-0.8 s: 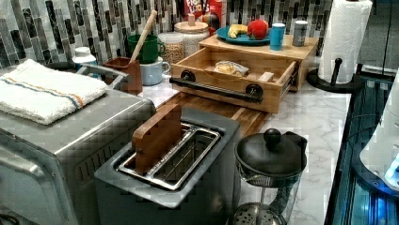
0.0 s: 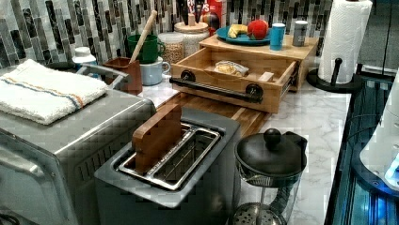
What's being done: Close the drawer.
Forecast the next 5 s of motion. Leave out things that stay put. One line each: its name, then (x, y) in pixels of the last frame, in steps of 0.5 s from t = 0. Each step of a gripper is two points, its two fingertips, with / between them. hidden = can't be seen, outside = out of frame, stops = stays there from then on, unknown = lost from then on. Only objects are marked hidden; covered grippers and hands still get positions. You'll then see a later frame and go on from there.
wooden drawer with black handle: (233, 79) (233, 79) (233, 79) (233, 79) (233, 79) (233, 79) (233, 78) (236, 76) (240, 72) (244, 69) (248, 68)
black robot gripper: (178, 20)/(205, 15) (182, 39)/(208, 34) (183, 53)/(198, 50) (184, 67)/(189, 66) (188, 94)/(190, 93) (206, 110)/(209, 109) (214, 106)/(217, 105) (220, 101)/(223, 99) (224, 94)/(227, 93) (229, 88)/(231, 86) (235, 81)/(237, 80)

